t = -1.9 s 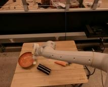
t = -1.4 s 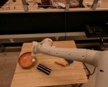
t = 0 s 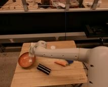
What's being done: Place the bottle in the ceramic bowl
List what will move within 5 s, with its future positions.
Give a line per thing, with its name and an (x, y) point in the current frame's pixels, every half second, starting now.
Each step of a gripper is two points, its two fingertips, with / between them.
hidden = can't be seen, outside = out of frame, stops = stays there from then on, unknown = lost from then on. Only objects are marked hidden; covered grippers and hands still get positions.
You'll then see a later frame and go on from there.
clear plastic bottle with white cap: (31, 52) (31, 52) (31, 52) (30, 52) (29, 52) (28, 52) (28, 51) (28, 51) stops
robot's right gripper: (30, 51)/(29, 51) (29, 51)/(29, 51) (29, 51)/(29, 51) (29, 51)/(28, 51) (27, 52)/(26, 52) (27, 51)/(26, 51) (27, 51)/(26, 51) (28, 51)/(24, 50) (28, 50)/(25, 50) (28, 50)/(24, 50) (29, 50)/(23, 50)

